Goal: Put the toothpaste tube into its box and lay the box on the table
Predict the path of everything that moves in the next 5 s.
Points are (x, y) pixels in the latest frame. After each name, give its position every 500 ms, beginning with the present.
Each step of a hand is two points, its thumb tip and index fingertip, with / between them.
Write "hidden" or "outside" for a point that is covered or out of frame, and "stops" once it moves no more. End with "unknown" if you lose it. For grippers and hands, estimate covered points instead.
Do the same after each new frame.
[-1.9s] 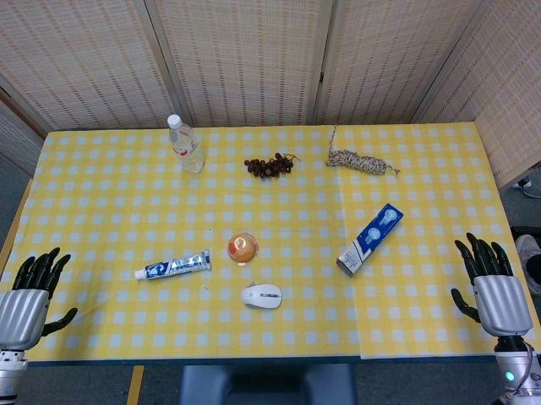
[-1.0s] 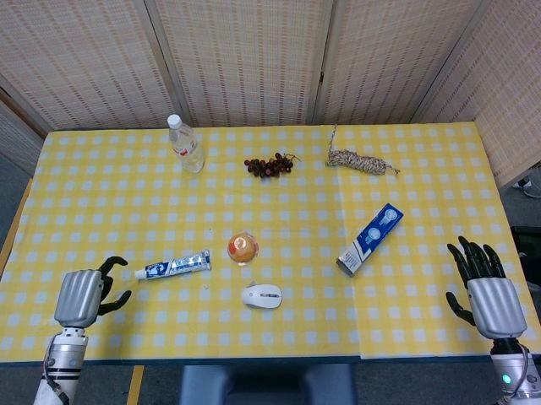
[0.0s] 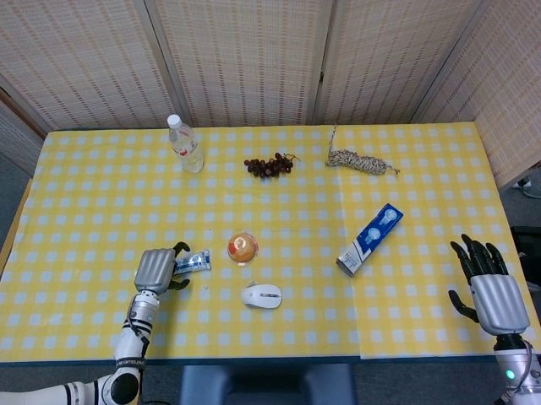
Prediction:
toothpaste tube: (174, 267) (174, 266) (173, 265) (173, 259) (179, 247) (171, 242) (164, 239) (159, 237) (158, 236) (165, 235) (181, 218)
blue and white toothpaste box: (370, 240) (370, 240) (370, 240) (370, 240) (370, 240) (370, 240) (370, 240) (370, 239) (369, 237) (364, 236) (348, 236)
left robot hand: (188, 281)/(189, 251) (190, 273)/(191, 251) (188, 269)/(188, 252) (187, 264)/(186, 246) (177, 253)/(174, 236) (170, 249)/(157, 226) (164, 246)/(148, 222) (159, 243)/(144, 220) (158, 241)/(142, 218) (166, 241)/(150, 217) (181, 224)/(162, 197)
right robot hand: (450, 291)/(451, 242) (454, 289)/(457, 240) (456, 289)/(459, 240) (451, 291)/(451, 242) (430, 280)/(421, 234) (395, 247)/(381, 217) (372, 242)/(361, 216) (369, 245)/(358, 223) (372, 247)/(360, 222) (373, 245)/(365, 218) (353, 251)/(350, 223)

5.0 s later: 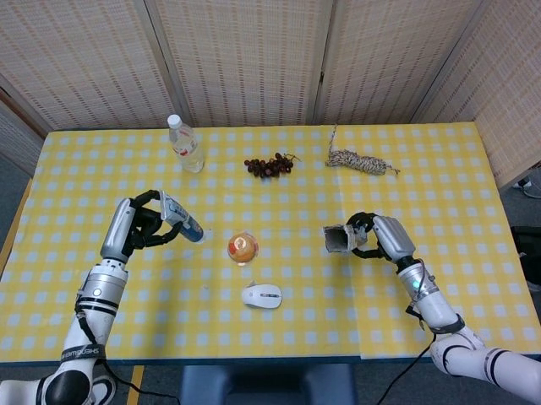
toothpaste tube: (181, 218) (212, 190) (231, 187) (250, 187) (266, 188) (273, 187) (270, 185) (271, 192) (276, 211) (283, 216) (287, 219)
blue and white toothpaste box: (348, 236) (325, 232) (302, 226) (283, 223) (275, 222) (275, 222) (276, 221) (276, 220) (276, 221) (282, 221) (303, 219)
left robot hand: (181, 224)/(162, 197) (212, 194)/(191, 164) (232, 192)/(214, 161) (253, 192)/(238, 161) (271, 192)/(256, 162) (277, 190)/(262, 160) (274, 186)/(259, 158) (274, 198)/(258, 165) (279, 213)/(273, 166) (259, 213)/(243, 150) (214, 223)/(203, 156)
right robot hand: (353, 251)/(350, 223) (319, 246)/(330, 217) (297, 239)/(310, 213) (280, 235)/(293, 210) (273, 235)/(285, 209) (273, 234)/(286, 207) (273, 233)/(288, 208) (271, 232)/(290, 209) (271, 234)/(291, 211) (279, 233)/(295, 207) (302, 232)/(311, 204)

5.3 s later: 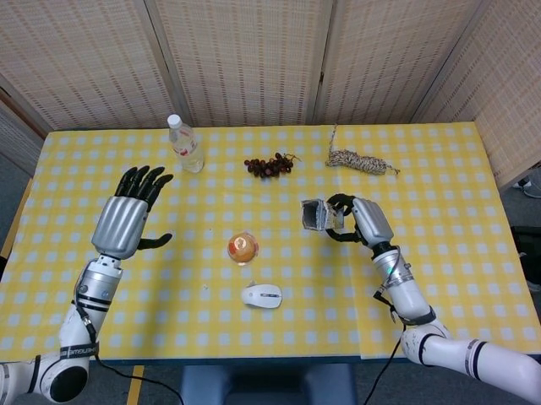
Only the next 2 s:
blue and white toothpaste box: (326, 217) (363, 229) (357, 237) (347, 242) (346, 243)
left robot hand: (171, 235)/(172, 176) (114, 248)/(115, 188) (109, 248)/(109, 188) (107, 247)/(106, 186) (65, 276)/(47, 215)
right robot hand: (327, 230)/(329, 202) (364, 241)/(366, 217) (360, 247)/(361, 223) (362, 249)/(359, 205) (421, 254)/(428, 204)

